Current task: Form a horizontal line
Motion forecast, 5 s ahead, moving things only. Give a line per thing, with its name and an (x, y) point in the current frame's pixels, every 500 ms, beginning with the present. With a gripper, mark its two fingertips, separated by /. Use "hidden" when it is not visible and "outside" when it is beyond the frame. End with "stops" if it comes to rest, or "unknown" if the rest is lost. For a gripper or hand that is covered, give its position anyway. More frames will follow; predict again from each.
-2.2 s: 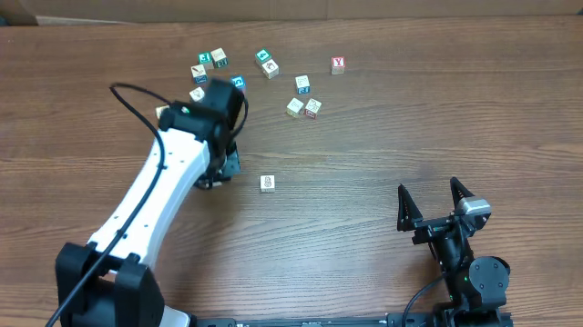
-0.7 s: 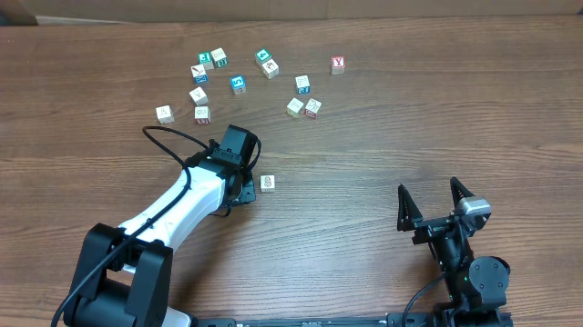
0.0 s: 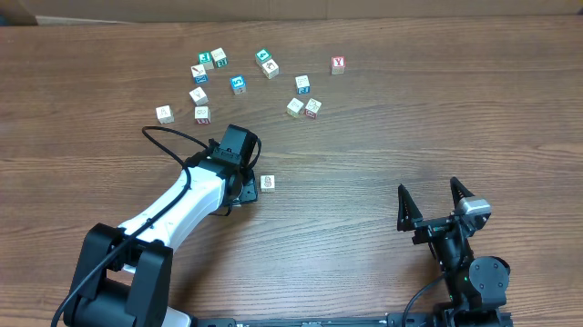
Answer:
white picture block: hidden (234, 198) (234, 198) (234, 198) (238, 198) (243, 197) (245, 196) (247, 196) (248, 194) hidden hidden
robot's left gripper: (220, 196)/(246, 191) (218, 175)/(245, 169) (221, 185)/(221, 185) (217, 201)/(218, 201) (224, 201)/(225, 201) (231, 200)/(232, 200) (232, 213)/(233, 213) (238, 204)/(239, 204) (241, 216)/(242, 215) (250, 209)/(250, 209) (249, 206)/(250, 206)

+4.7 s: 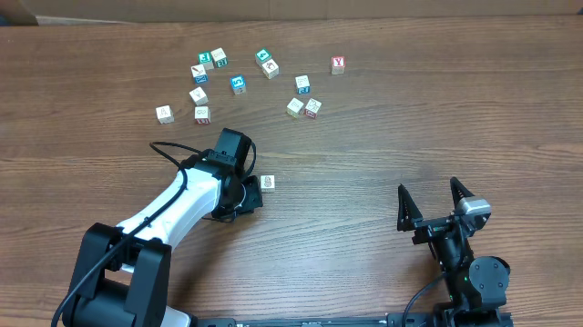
robot's left gripper: (250, 207)/(251, 207) (249, 203)/(249, 203) (246, 209)/(247, 209) (232, 207)/(232, 207) (234, 194)/(234, 194) (236, 189)/(236, 189) (237, 186)/(238, 186) (237, 199)/(238, 199) (243, 206)/(243, 206) (246, 198)/(246, 198) (238, 201)/(239, 201)

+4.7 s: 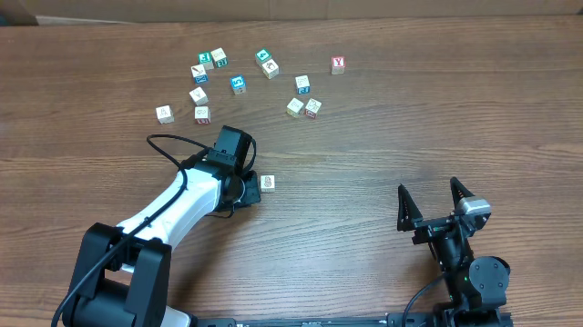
robot's left gripper: (246, 198)/(246, 198) (234, 196)/(234, 196) (233, 179)/(233, 178) (235, 182)/(235, 182) (240, 181)/(240, 181) (241, 180)/(241, 180) (244, 180)/(244, 180) (242, 183)/(242, 183) (201, 141)/(201, 141) (178, 151)/(218, 138) (177, 152)/(218, 138)

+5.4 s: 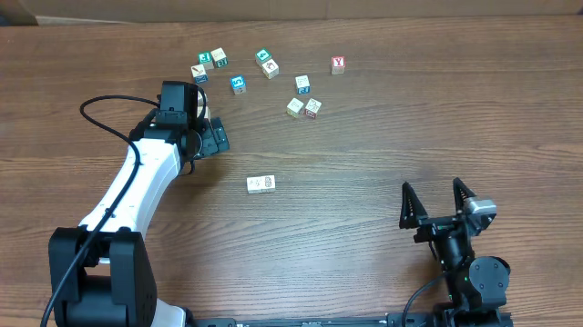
robot's right gripper: (408, 184)/(453, 179) (407, 189)/(446, 177) (460, 158)/(508, 147) (466, 54)/(527, 53) (409, 34)/(459, 42) (370, 43)/(399, 50) (305, 51)/(343, 51) (296, 76)/(331, 75) (293, 74)/(323, 74) (293, 82)/(320, 81) (296, 83)/(316, 82)

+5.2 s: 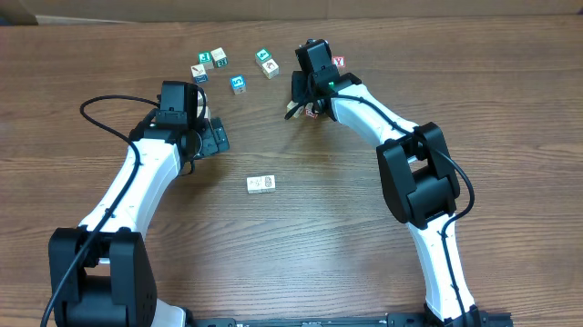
white block with blue side: hidden hidden hidden hidden (361, 139) (359, 153) (355, 161) (353, 168) stops
robot's right gripper: (298, 84)/(314, 83) (302, 83)/(311, 83) (318, 53)/(327, 53) (354, 106)/(364, 107) (362, 141)/(371, 143) (360, 153)/(369, 155) (356, 158)/(364, 161) (353, 165)/(361, 167) stops

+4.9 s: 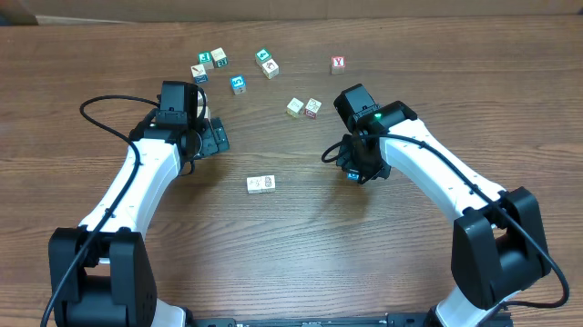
white block with blue side: (353, 172) (351, 170) (350, 169) (337, 167) hidden hidden hidden (338, 181) hidden hidden hidden
robot's right gripper: (353, 168)/(362, 170) (353, 168)/(361, 170) (350, 166)/(358, 167) (335, 163)/(343, 163) (333, 166)/(341, 167) (333, 167)/(341, 167) (333, 170)/(344, 171) (329, 173)/(351, 174) (325, 180)/(347, 181) (323, 180)/(343, 180) (313, 182)/(332, 180)

